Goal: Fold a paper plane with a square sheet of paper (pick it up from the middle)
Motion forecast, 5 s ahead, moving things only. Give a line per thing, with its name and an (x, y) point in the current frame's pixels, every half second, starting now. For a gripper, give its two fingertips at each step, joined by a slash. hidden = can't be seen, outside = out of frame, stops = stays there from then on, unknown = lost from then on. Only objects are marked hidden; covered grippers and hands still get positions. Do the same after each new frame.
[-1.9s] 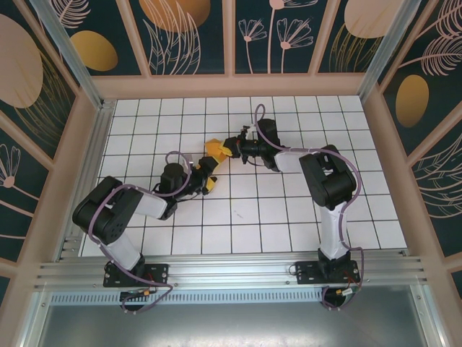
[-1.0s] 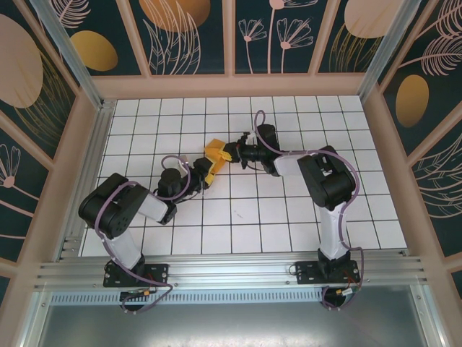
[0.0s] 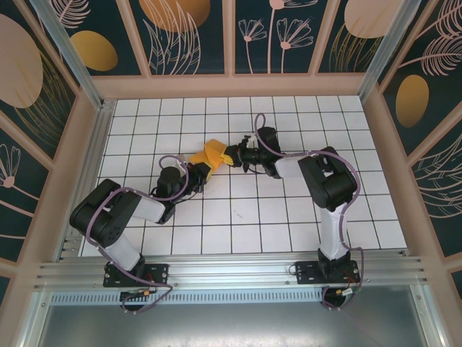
orange paper sheet: (209, 157) (204, 147) (199, 138) (211, 141) (230, 159) (235, 164) (234, 165) (233, 166) stops
robot's left gripper: (212, 167)/(212, 166) (206, 149)/(206, 149) (181, 136)/(181, 136) (212, 162)/(212, 162) (229, 179)/(238, 186) (220, 159)/(231, 159) (214, 162)/(224, 159) (209, 167)/(219, 163) (217, 170)/(222, 168) (217, 175)/(220, 174) (215, 175)/(218, 174)
robot's right gripper: (221, 155)/(221, 157) (239, 138)/(249, 149) (262, 148)/(274, 160) (284, 144)/(295, 158) (287, 144)/(297, 158) (264, 162)/(276, 170) (242, 169)/(254, 172) (230, 183)/(241, 186) (237, 173)/(250, 179) (239, 171)/(251, 178) (233, 173)/(244, 179)

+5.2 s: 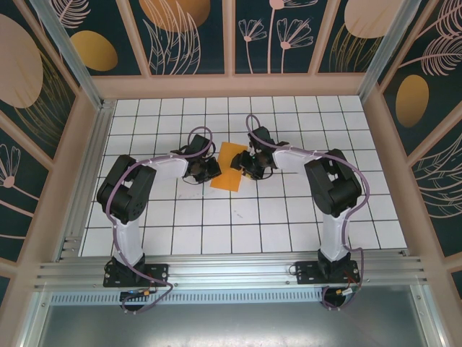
robot's left gripper: (215, 175)/(218, 174) (215, 175)/(217, 174) (216, 175)/(217, 174) (217, 175)/(221, 173) (225, 171)/(227, 170) (223, 171)/(225, 170) (224, 171)/(225, 170) (223, 166)/(225, 165) stops
robot's right gripper: (233, 168)/(244, 174) (229, 170)/(239, 176) (231, 181)/(235, 184) (236, 186)/(236, 186) (242, 192)/(243, 193) (242, 192)/(242, 193) (233, 179)/(234, 180) (231, 177)/(231, 177) (231, 176)/(231, 176) (227, 173)/(227, 174) (226, 176)/(226, 176)

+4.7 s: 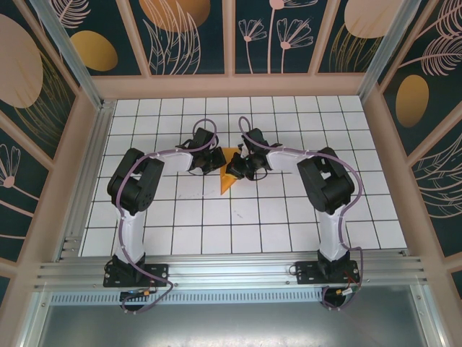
robot's left gripper: (222, 163)/(223, 163) (223, 163)/(223, 163) (223, 163)/(223, 163) (223, 163)/(223, 163) (223, 163)/(223, 163) (223, 163)/(223, 163) (223, 163)/(223, 163) (220, 160)/(221, 159) (207, 164)/(208, 163) (223, 181)/(224, 181) (225, 184)/(226, 184)

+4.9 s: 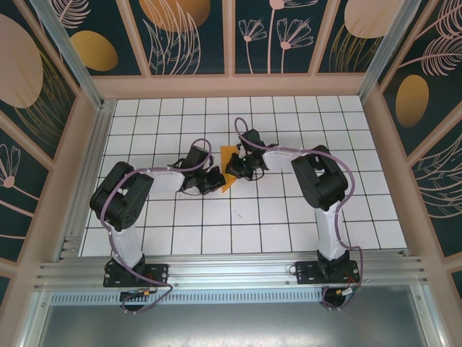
robot's right gripper: (227, 174)/(227, 174) (227, 174)/(227, 174) (227, 174)/(227, 174) (227, 174)/(227, 174) (227, 173)/(227, 173) (235, 169)/(236, 169) (232, 181)/(232, 182) (236, 175)/(236, 175) (256, 154)/(256, 154) (229, 177)/(229, 177) (234, 178)/(234, 178)

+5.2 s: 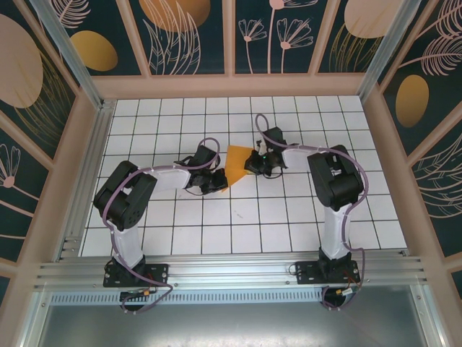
robot's left gripper: (225, 186)/(225, 186) (225, 186)/(225, 186) (224, 185)/(225, 185) (226, 173)/(226, 173) (225, 175)/(225, 174) (226, 175)/(227, 175) (224, 187)/(224, 187) (223, 188)/(223, 187) (222, 187)/(224, 186) (227, 164)/(231, 162) (225, 169)/(227, 168)
robot's right gripper: (245, 169)/(246, 169) (252, 161)/(252, 161) (239, 175)/(239, 176) (239, 175)/(239, 175) (237, 175)/(238, 175) (235, 173)/(236, 174) (235, 173)/(235, 173) (240, 168)/(240, 168) (258, 154)/(263, 157) (244, 162)/(255, 168) (243, 163)/(251, 168)

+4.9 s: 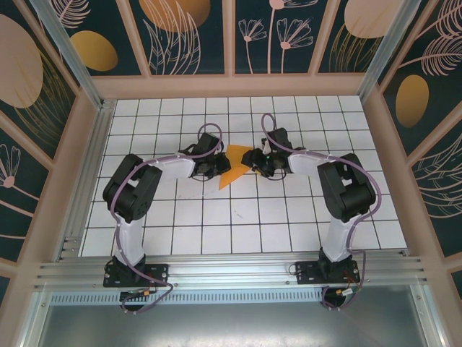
orange paper sheet: (236, 163) (235, 163) (235, 163) (234, 163) (234, 163) (234, 163) (239, 166) (244, 169) (244, 168) (243, 167) (240, 163)
robot's left gripper: (226, 168)/(228, 167) (223, 169)/(224, 169) (223, 170)/(225, 169) (223, 170)/(225, 169) (223, 170)/(225, 169) (223, 169)/(227, 167) (225, 168)/(230, 165) (235, 174)/(237, 172) stops
robot's right gripper: (243, 163)/(253, 169) (242, 164)/(250, 169) (241, 165)/(248, 169) (240, 163)/(245, 167) (239, 167)/(244, 171) (241, 168)/(242, 169) (249, 174)/(250, 174) (254, 176)/(254, 176) (254, 175)/(254, 175) (249, 169)/(250, 170) (247, 166)/(248, 167)

